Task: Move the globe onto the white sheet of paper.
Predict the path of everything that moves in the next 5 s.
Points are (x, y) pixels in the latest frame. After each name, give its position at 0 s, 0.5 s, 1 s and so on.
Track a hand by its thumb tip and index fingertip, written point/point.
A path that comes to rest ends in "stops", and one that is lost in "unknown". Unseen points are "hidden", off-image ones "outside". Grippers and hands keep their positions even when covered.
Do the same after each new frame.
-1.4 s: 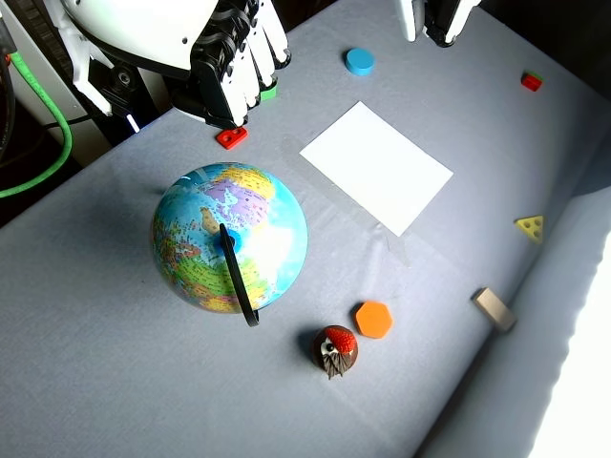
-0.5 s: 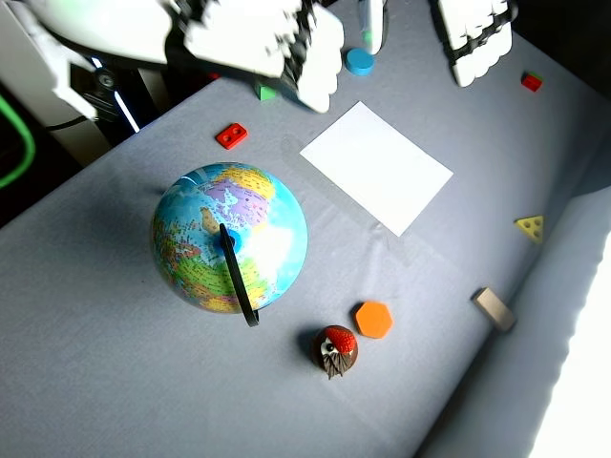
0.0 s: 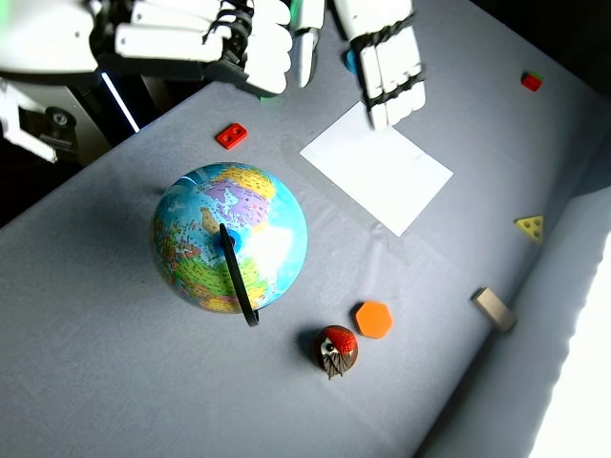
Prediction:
globe on black stand: (229, 239) (229, 239) (229, 239) (229, 239) (229, 239) (229, 239) (229, 239) (233, 242) (232, 239) (252, 228) (270, 217)
left robot hand: (208, 0)/(286, 13) (145, 62)/(219, 122) (81, 123)/(151, 231) (67, 194)/(133, 312) (103, 246)/(164, 330) (109, 235)/(174, 293) (109, 224)/(181, 264) (133, 232)/(205, 267) (132, 230)/(204, 264) (145, 223)/(219, 251) (160, 214)/(233, 237)
right robot hand: (303, 86)/(379, 129) (299, 89)/(370, 129) (296, 92)/(361, 130) (295, 95)/(358, 131) (293, 99)/(355, 136) (296, 103)/(356, 141) (302, 108)/(361, 144) (307, 106)/(367, 141) (304, 104)/(363, 140) (306, 102)/(365, 137) (306, 100)/(367, 135)

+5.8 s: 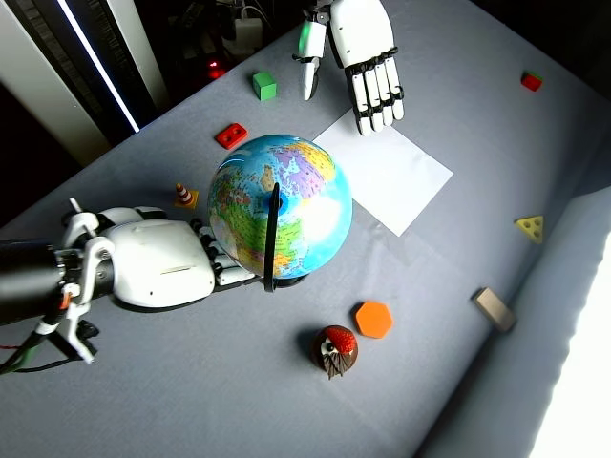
globe on black stand: (280, 210) (285, 210) (317, 191) (349, 164) (380, 138) (401, 114) (405, 101) stops
left robot hand: (167, 213)/(242, 234) (189, 224)/(265, 242) (214, 206)/(291, 227) (252, 184)/(321, 203) (290, 162)/(350, 179) (318, 142)/(370, 159) (324, 132)/(370, 151) (310, 127)/(360, 149) (281, 113)/(339, 154) (252, 127)/(309, 202) (247, 99)/(272, 177)
right robot hand: (306, 99)/(367, 135) (304, 98)/(363, 135) (308, 96)/(367, 132) (306, 97)/(364, 133) (303, 97)/(362, 134) (302, 97)/(361, 134) (301, 93)/(360, 130) (296, 85)/(356, 125) (276, 80)/(339, 122) (241, 84)/(306, 125) (215, 85)/(273, 112)

